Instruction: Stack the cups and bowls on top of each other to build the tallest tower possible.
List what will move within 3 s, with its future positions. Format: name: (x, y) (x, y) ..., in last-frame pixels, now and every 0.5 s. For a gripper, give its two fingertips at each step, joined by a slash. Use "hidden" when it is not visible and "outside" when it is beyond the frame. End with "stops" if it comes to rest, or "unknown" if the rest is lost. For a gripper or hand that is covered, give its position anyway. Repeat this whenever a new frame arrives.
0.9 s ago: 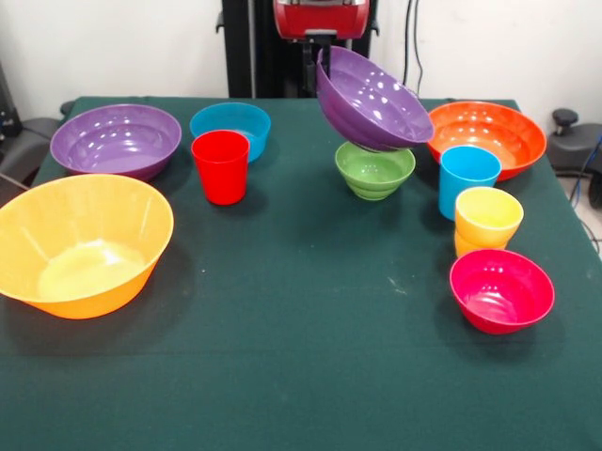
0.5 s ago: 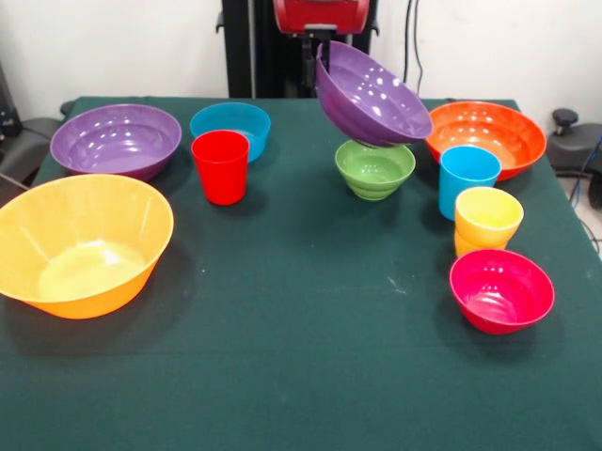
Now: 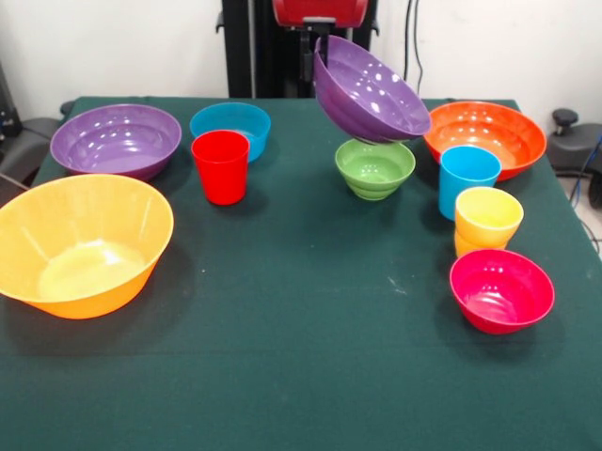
purple bowl: (371, 91) (368, 98) (362, 107) (360, 115) (357, 122) (352, 128) (348, 131)
gripper: (318, 79)/(318, 79) (314, 87)/(314, 87) (308, 95)/(308, 95) (305, 104)/(305, 104) (302, 110)/(302, 110) (297, 117)/(297, 117) (291, 118)/(291, 118)

